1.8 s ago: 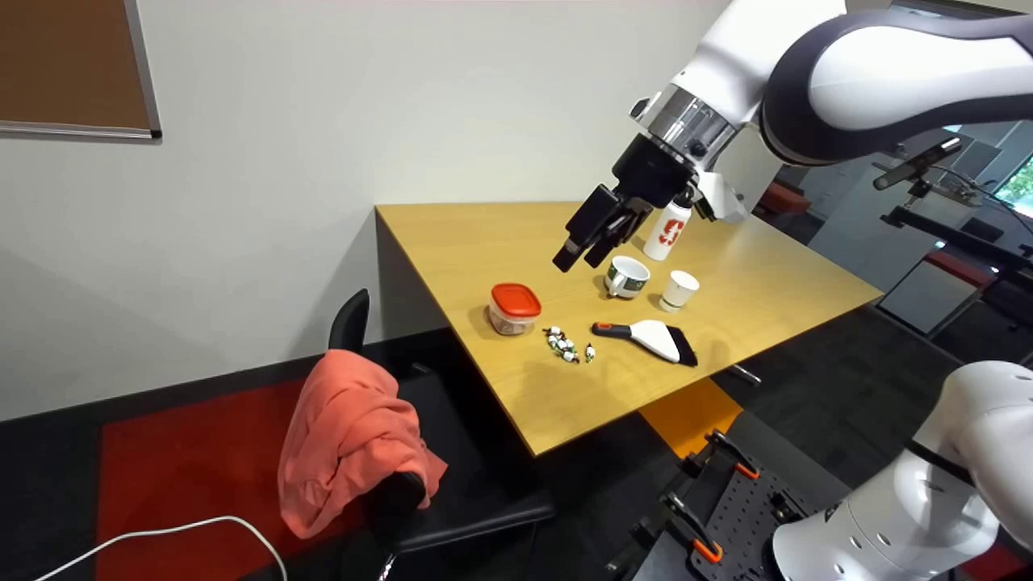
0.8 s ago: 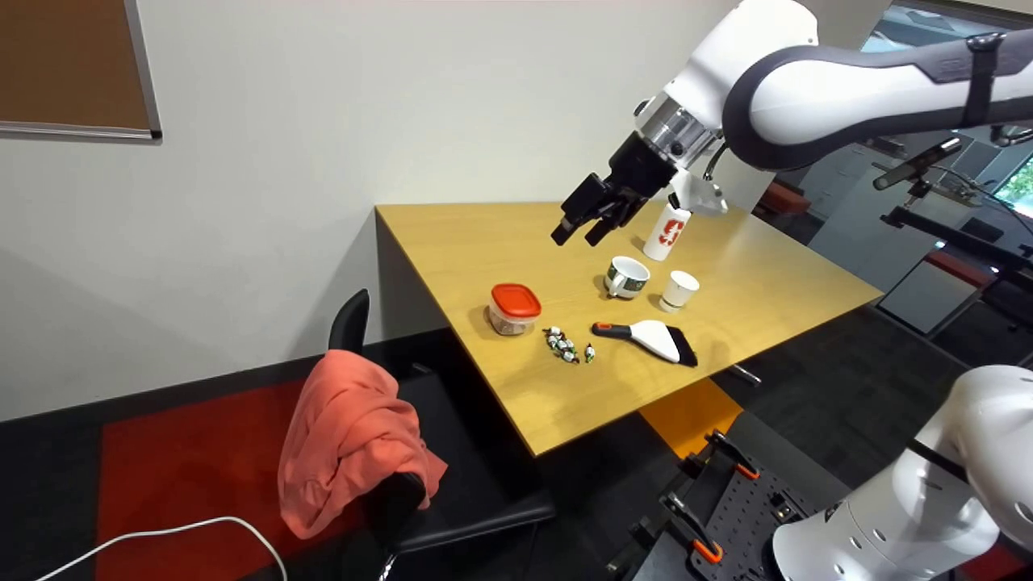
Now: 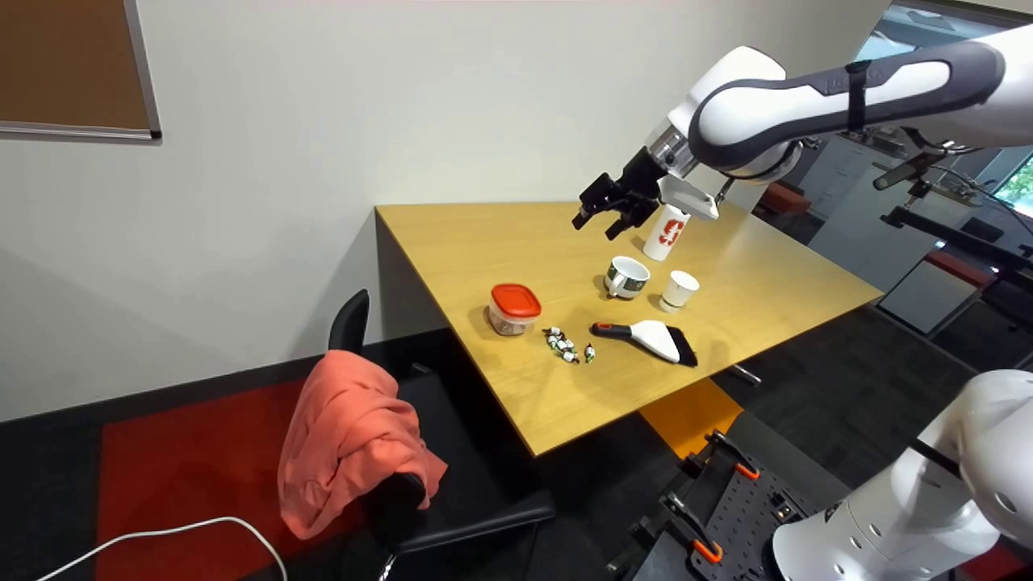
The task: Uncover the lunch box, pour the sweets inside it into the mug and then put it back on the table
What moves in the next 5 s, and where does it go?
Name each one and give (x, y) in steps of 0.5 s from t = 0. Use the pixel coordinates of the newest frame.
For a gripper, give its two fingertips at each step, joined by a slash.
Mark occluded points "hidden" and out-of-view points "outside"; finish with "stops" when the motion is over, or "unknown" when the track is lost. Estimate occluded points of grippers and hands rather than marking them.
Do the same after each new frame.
gripper: (607, 236)/(577, 226) (611, 241)/(585, 228) (613, 248)/(588, 236) (607, 255)/(582, 244) (591, 275)/(566, 265) (579, 285)/(554, 278) (577, 285)/(552, 279) (560, 290)/(541, 287) (553, 298)/(536, 296) (544, 297)/(535, 297) (542, 299)/(532, 298)

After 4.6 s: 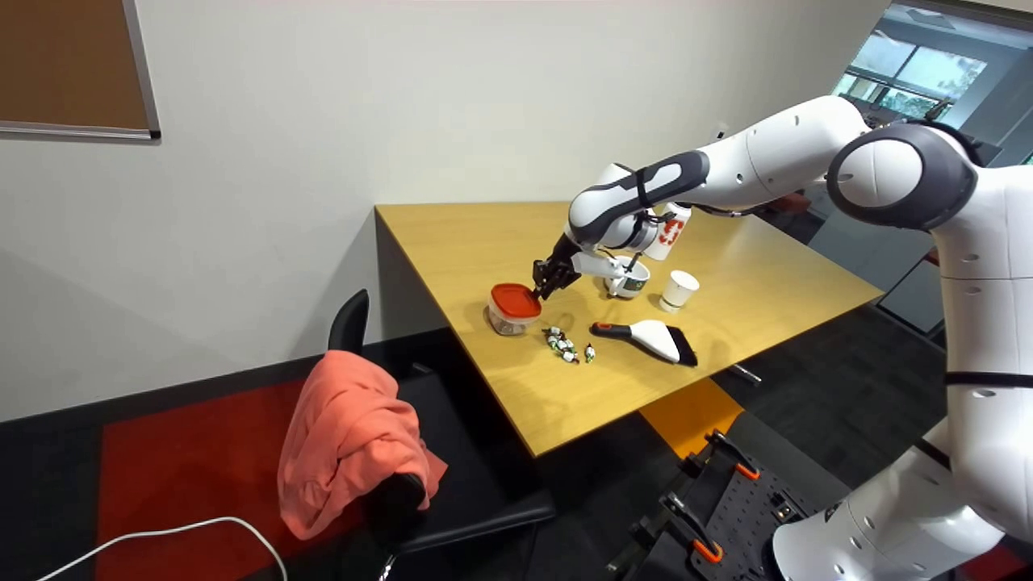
red lid: (515, 300) (515, 300) (515, 296) (515, 291) (522, 278) (529, 273) (549, 258) (551, 247) (534, 250) (521, 273) (518, 278)
gripper: (543, 298)/(535, 297) (541, 299)/(532, 299) (536, 300)/(534, 299) (536, 291)/(534, 291) (543, 277)/(540, 277) (547, 277)/(545, 277) (570, 262)/(567, 262) (571, 253)/(569, 252) (554, 257)/(552, 256) (548, 265)/(540, 262) (554, 264)/(532, 255)

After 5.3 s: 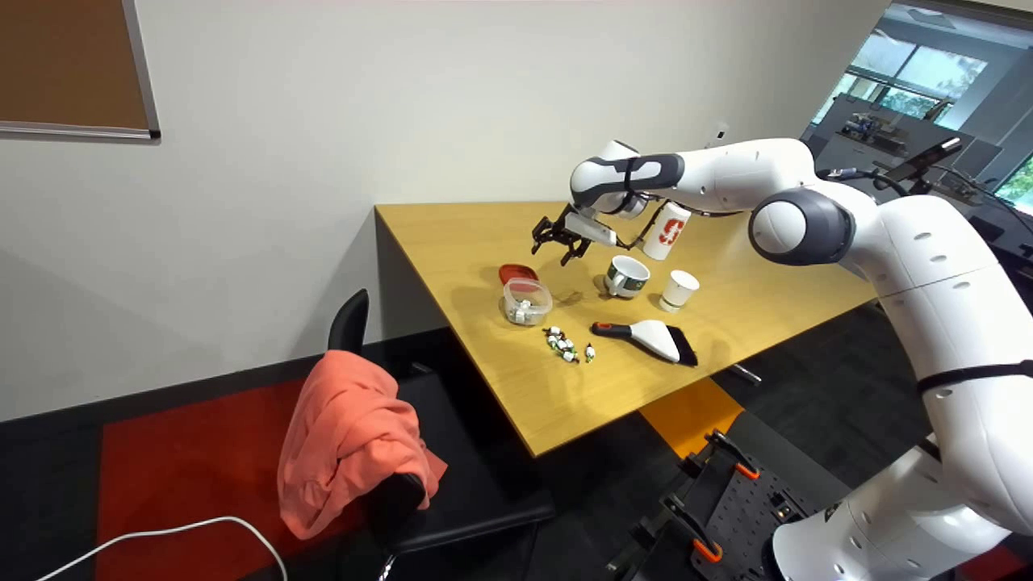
clear plastic lunch box: (526, 302) (526, 302) (526, 302) (526, 302) (526, 302) (526, 302) (526, 302) (526, 301) (528, 289) (546, 273) (583, 254)
white wrapped sweets: (523, 311) (523, 311) (523, 311) (523, 311) (523, 311) (523, 311) (523, 311) (523, 311) (525, 299) (543, 283) (579, 264)
gripper: (561, 264)/(534, 254) (582, 273)/(554, 265) (590, 299)/(562, 293) (581, 307)/(553, 302) (578, 303)/(550, 297) (572, 300)/(544, 294) (561, 304)/(537, 297) (547, 305)/(539, 303) (544, 300)/(541, 299) (562, 271)/(559, 270) (603, 257)/(600, 256)

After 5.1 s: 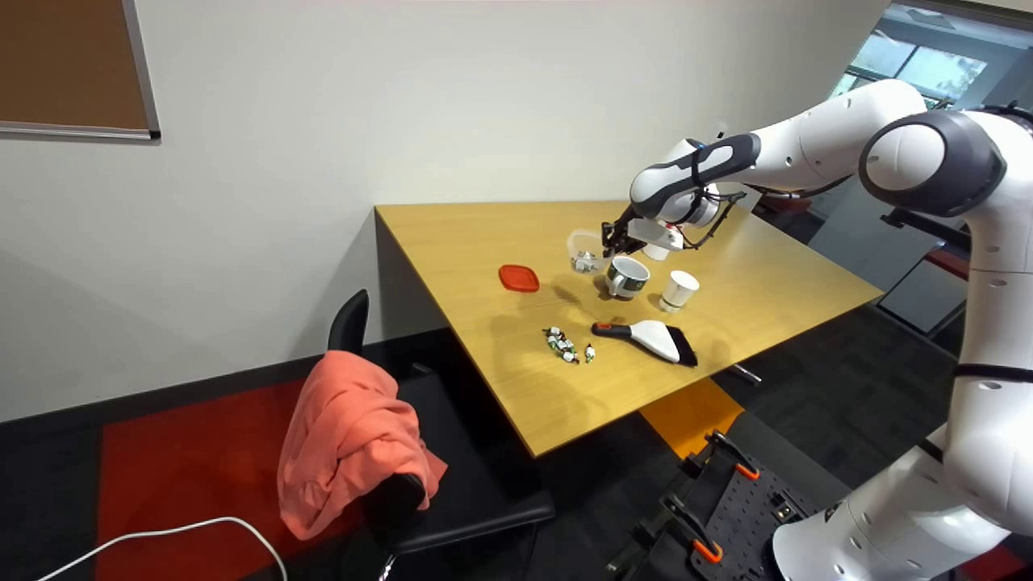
clear plastic lunch box: (587, 252) (622, 248) (638, 245) (642, 245) (652, 243) (659, 241) (658, 242) (654, 246) (650, 249) stops
white wrapped sweets: (584, 261) (620, 257) (637, 255) (642, 255) (652, 252) (658, 250) hidden hidden hidden hidden hidden
gripper: (609, 257)/(606, 256) (644, 252)/(641, 251) (664, 246)/(661, 246) (664, 248)/(661, 247) (676, 245)/(673, 244) (685, 241)/(681, 240) (680, 245)/(677, 244) (678, 243)/(675, 243) (672, 242)/(669, 243) (669, 238)/(666, 239) (670, 233)/(667, 234)

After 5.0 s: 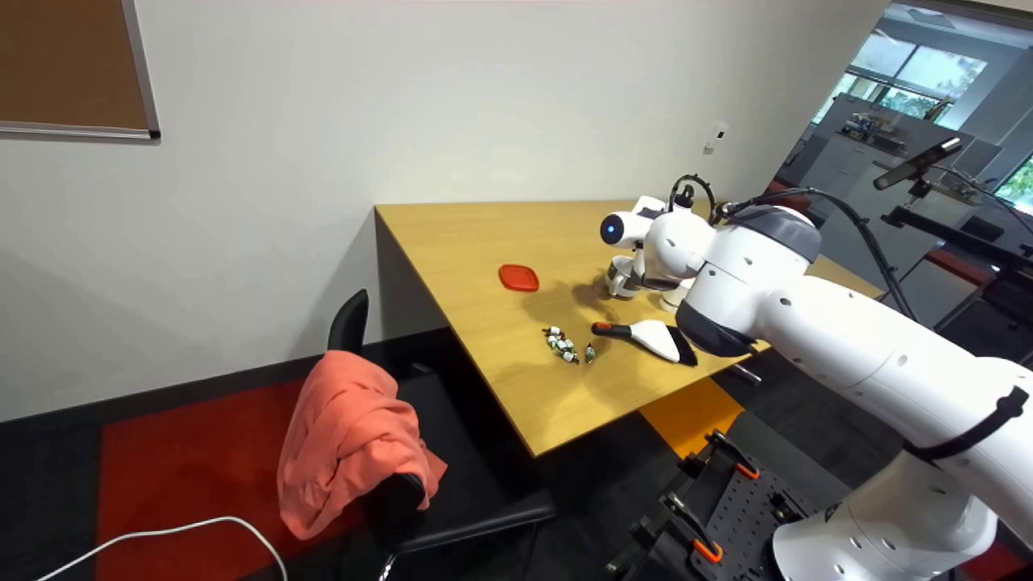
clear plastic lunch box: (644, 253) (643, 253) (643, 253) (642, 253) (642, 253) (645, 248) (646, 237) (639, 230) (629, 225) (608, 226) (594, 233)
gripper: (670, 233)/(667, 234) (670, 224)/(667, 226) (668, 221)/(666, 223) (668, 218)/(666, 220) (669, 215)/(667, 217) (669, 217)/(667, 219) (677, 210)/(674, 212) (667, 215)/(664, 216) (653, 222)/(649, 222) (630, 228)/(627, 228) (611, 238)/(608, 237)

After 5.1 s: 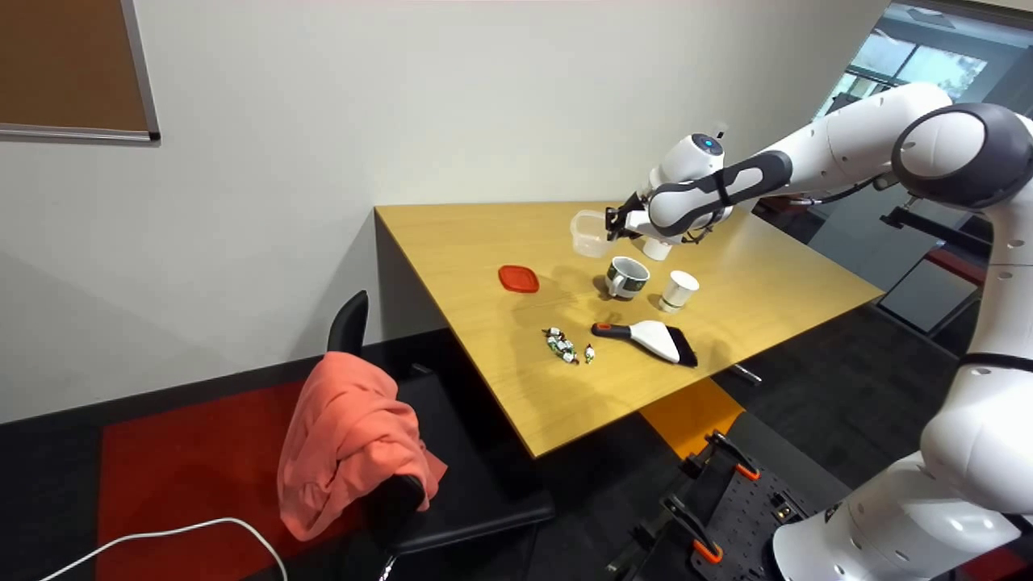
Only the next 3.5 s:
clear plastic lunch box: (592, 234) (586, 241) (579, 249) (574, 252) (568, 260) (565, 265) stops
gripper: (611, 238)/(608, 237) (610, 244)/(607, 243) (599, 256)/(596, 255) (593, 261)/(590, 260) (587, 266)/(585, 264) (584, 272)/(582, 270) (588, 273)/(573, 265) (605, 256)/(579, 242)

